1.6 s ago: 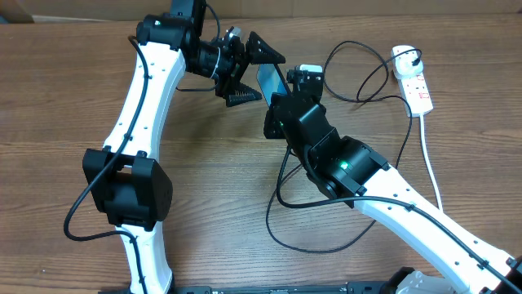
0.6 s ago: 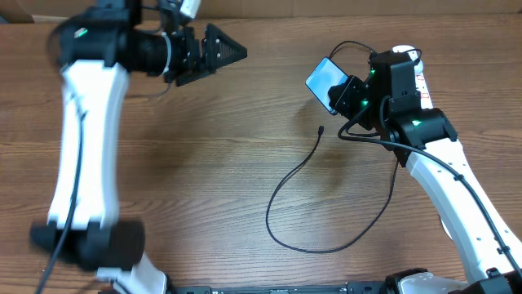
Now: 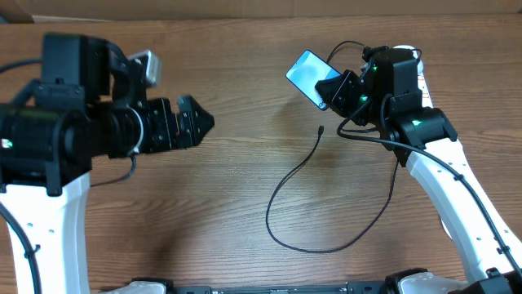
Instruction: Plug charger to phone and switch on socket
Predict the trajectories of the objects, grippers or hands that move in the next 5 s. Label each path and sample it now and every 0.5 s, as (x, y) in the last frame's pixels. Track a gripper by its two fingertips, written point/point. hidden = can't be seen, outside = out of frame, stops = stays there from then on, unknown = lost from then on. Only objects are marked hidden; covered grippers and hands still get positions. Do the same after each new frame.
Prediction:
blue-screen smartphone: (315, 79) (305, 74) (295, 69) (287, 68) (274, 71) (272, 72) (270, 72) (269, 72) (267, 73) (265, 75) (263, 76)
robot's left gripper: (164, 135)/(209, 125) (158, 164)/(199, 151) (224, 105)/(236, 76) (267, 98)/(272, 67) (268, 90)/(268, 64) (268, 88)/(268, 66) (268, 83)/(268, 70) (267, 81)/(266, 69) stops
robot's right gripper: (321, 88)/(321, 88) (317, 87)/(317, 87) (303, 78)/(303, 78) (290, 76)/(290, 76) (278, 80)/(278, 80) (277, 79)/(277, 79) (277, 80)/(277, 80) (277, 80)/(277, 80) (275, 84)/(275, 84) stops

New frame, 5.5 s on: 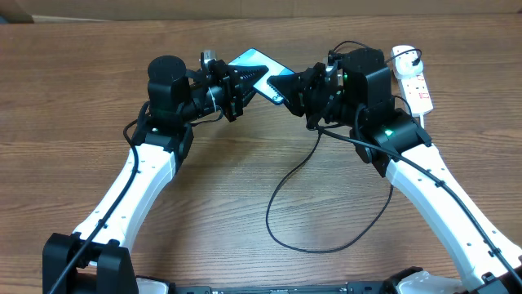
blue-screen smartphone: (262, 76) (259, 77) (244, 92) (243, 107) (217, 112) (182, 114) stops
robot's left gripper: (266, 75)/(266, 73) (264, 74)/(264, 73) (241, 90)/(241, 89) (246, 99)/(246, 99) (212, 118)/(212, 118) (183, 112)/(183, 112) stops
robot's right gripper: (272, 84)/(272, 84) (267, 76)/(275, 103) (268, 90)/(288, 120) (307, 112)/(339, 137) (323, 114)/(355, 139) (323, 120)/(353, 142) (318, 129)/(341, 143) (323, 128)/(338, 138) (322, 132)/(336, 141) (317, 133)/(328, 141) (315, 133)/(327, 140)

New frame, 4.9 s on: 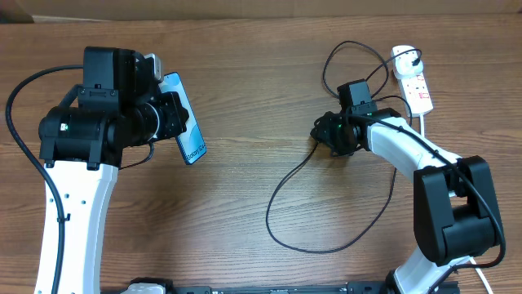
blue-screen smartphone: (182, 118) (182, 118) (182, 118) (182, 118) (182, 119) (183, 120) (183, 120) (183, 120) (194, 110) (214, 93) (233, 76)
robot's left gripper: (183, 116)/(183, 115) (183, 115)/(183, 115) (183, 116)/(183, 115) (183, 116)/(183, 116) (183, 117)/(183, 117) (184, 117)/(184, 117) (184, 117)/(184, 117) (184, 117)/(184, 117) (191, 110)/(191, 110) (217, 86)/(217, 86) (236, 73)/(236, 73)
robot's right gripper: (314, 134)/(326, 141) (315, 132)/(327, 139) (316, 132)/(326, 138) (316, 132)/(324, 137) (317, 132)/(323, 136) (318, 133)/(322, 135) (319, 134)/(321, 135) (321, 135)/(321, 135) (306, 137)/(306, 137) (290, 151)/(290, 151) (295, 159)/(295, 159)

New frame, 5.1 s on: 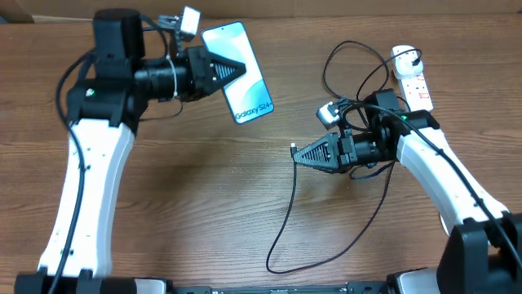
blue-screen smartphone: (237, 73) (248, 73) (255, 76) (254, 85) (262, 90) stops
robot's left gripper: (242, 69)/(242, 69) (253, 69)/(253, 69) (258, 72)/(258, 72) (256, 82)/(256, 82) (264, 86)/(264, 86) stops
robot's right gripper: (296, 160)/(296, 160) (283, 173)/(283, 173) (281, 166)/(281, 166) (279, 162)/(279, 162) (275, 161)/(275, 161) (275, 158)/(275, 158) (280, 153)/(280, 153) stops

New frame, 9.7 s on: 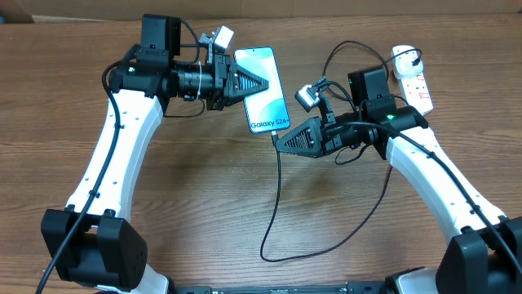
robot's right gripper: (279, 148)/(279, 148) (279, 148)/(279, 148) (278, 149)/(278, 149) (277, 149)/(277, 149) (277, 148)/(277, 148) (277, 146)/(277, 146) (277, 144)/(277, 144) (276, 141)/(276, 141) (275, 138)/(275, 138) (268, 135)/(268, 135) (267, 133)/(267, 133)

